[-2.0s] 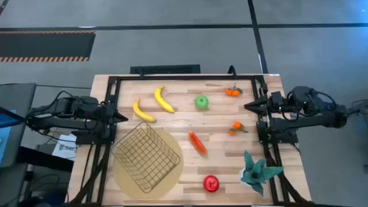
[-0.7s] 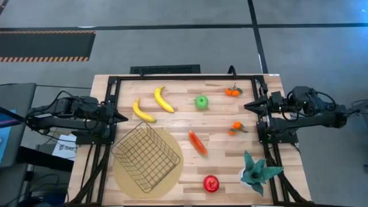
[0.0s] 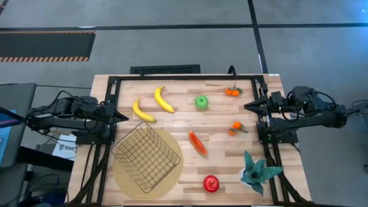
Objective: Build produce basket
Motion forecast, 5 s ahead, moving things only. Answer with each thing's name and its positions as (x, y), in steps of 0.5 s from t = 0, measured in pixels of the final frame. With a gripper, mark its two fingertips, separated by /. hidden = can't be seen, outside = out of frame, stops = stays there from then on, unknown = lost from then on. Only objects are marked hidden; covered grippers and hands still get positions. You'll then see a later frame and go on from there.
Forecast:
robot's left gripper: (130, 119)/(130, 119) (133, 110)/(133, 110) (131, 98)/(131, 98) (131, 97)/(131, 97) (131, 96)/(131, 96) (126, 86)/(129, 90) (131, 87)/(136, 93) (132, 101)/(135, 108) (137, 105)/(137, 112) (134, 103)/(135, 109) (134, 101)/(138, 104)
robot's right gripper: (244, 108)/(243, 106) (244, 108)/(243, 106) (249, 100)/(248, 98) (235, 90)/(235, 89) (228, 77)/(229, 75) (224, 69)/(226, 68) (220, 64)/(226, 60) (223, 64)/(229, 58) (224, 72)/(229, 64) (224, 76)/(228, 68) (225, 79)/(229, 70)

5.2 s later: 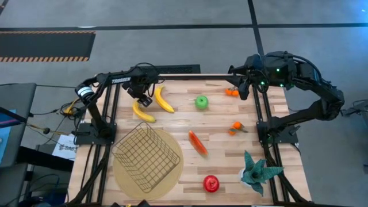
yellow banana: (142, 113) (142, 113) (142, 113) (142, 113) (142, 113) (142, 114) (140, 114) (141, 108) (142, 119) (147, 152) (152, 162)
robot's left gripper: (135, 98)/(139, 102) (137, 97)/(142, 100) (136, 100)/(141, 102) (136, 100)/(141, 102) (136, 99)/(141, 102) (135, 106)/(139, 109) (138, 106)/(138, 106) (141, 87)/(142, 87) (130, 96)/(131, 96) (142, 132)/(143, 132) (151, 144)/(152, 145)

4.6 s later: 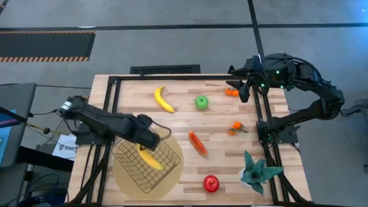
yellow banana: (148, 157) (153, 163) (153, 163) (154, 163) (156, 160) (157, 157) stops
robot's left gripper: (144, 137)/(145, 137) (151, 143)/(152, 143) (150, 141)/(150, 141) (148, 145)/(149, 145) (148, 144)/(152, 146) (148, 129)/(155, 134) (148, 105)/(153, 111) (158, 90)/(158, 95) (161, 99)/(160, 104) (167, 103)/(166, 107) (167, 103)/(165, 109)
robot's right gripper: (225, 82)/(229, 73) (225, 82)/(229, 73) (225, 83)/(229, 74) (226, 84)/(230, 74) (226, 86)/(229, 77) (225, 86)/(228, 76) (207, 95)/(208, 85) (207, 92)/(205, 83) (229, 83)/(226, 75) (235, 84)/(233, 75) (235, 85)/(233, 76)

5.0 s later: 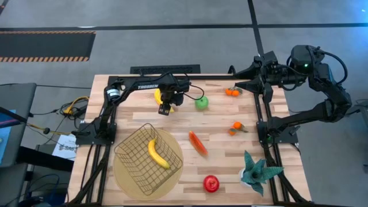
yellow banana: (162, 101) (159, 101) (160, 95) (158, 91) (143, 117) (146, 151) (153, 164) (151, 163) (148, 163) stops
robot's left gripper: (167, 103)/(165, 109) (165, 104)/(163, 110) (167, 99)/(167, 102) (170, 91)/(170, 95) (147, 115)/(148, 120) (154, 152)/(154, 157) (160, 164)/(160, 168) (160, 159)/(159, 163) (160, 152)/(161, 166) (162, 137)/(163, 150) (153, 126)/(154, 141)
robot's right gripper: (235, 85)/(233, 76) (235, 85)/(233, 76) (235, 85)/(233, 76) (234, 81)/(233, 72) (227, 77)/(227, 70) (214, 82)/(215, 76) (216, 87)/(218, 81) (218, 90)/(219, 83) (218, 91)/(220, 84) (219, 122)/(222, 115) (204, 144)/(210, 138)

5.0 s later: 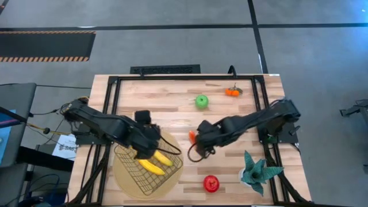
watermelon slice: (198, 143) (198, 143) (198, 143) (197, 143) (197, 142) (177, 140) (172, 141) stops
robot's left gripper: (153, 126)/(154, 141) (134, 119)/(137, 133) (133, 119)/(135, 133) (133, 119)/(135, 133) (133, 119)/(135, 133) (132, 120)/(135, 134) (152, 124)/(154, 138) (160, 123)/(162, 137) (171, 130)/(171, 144) (176, 133)/(176, 139) (175, 132)/(175, 137)
robot's right gripper: (204, 144)/(210, 138) (198, 147)/(205, 142) (194, 145)/(201, 140) (193, 145)/(199, 141) (195, 143)/(197, 142) (177, 140)/(179, 138) (170, 143)/(171, 141) (171, 145)/(172, 143) (169, 140)/(170, 138) (170, 142)/(170, 141) (170, 146)/(171, 142)

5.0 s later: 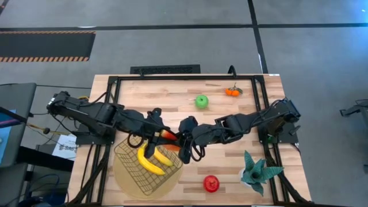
yellow banana: (148, 163) (148, 163) (148, 163) (148, 163) (148, 163) (146, 165) (143, 168) (145, 173) stops
watermelon slice: (171, 141) (173, 135) (153, 144) (151, 164) (151, 167) (151, 164) (151, 162) (154, 167) (155, 165) (156, 163) (155, 160)
robot's left gripper: (175, 132)/(175, 137) (174, 130)/(174, 135) (156, 138)/(157, 143) (151, 156)/(153, 160) (152, 159)/(154, 163) (152, 156)/(153, 159) (152, 159)/(154, 162) (156, 164)/(157, 167) (157, 160)/(158, 165) (154, 155)/(157, 164) (158, 136)/(161, 147)
robot's right gripper: (170, 146)/(171, 142) (181, 154)/(184, 143) (201, 150)/(203, 141) (204, 146)/(206, 137) stops

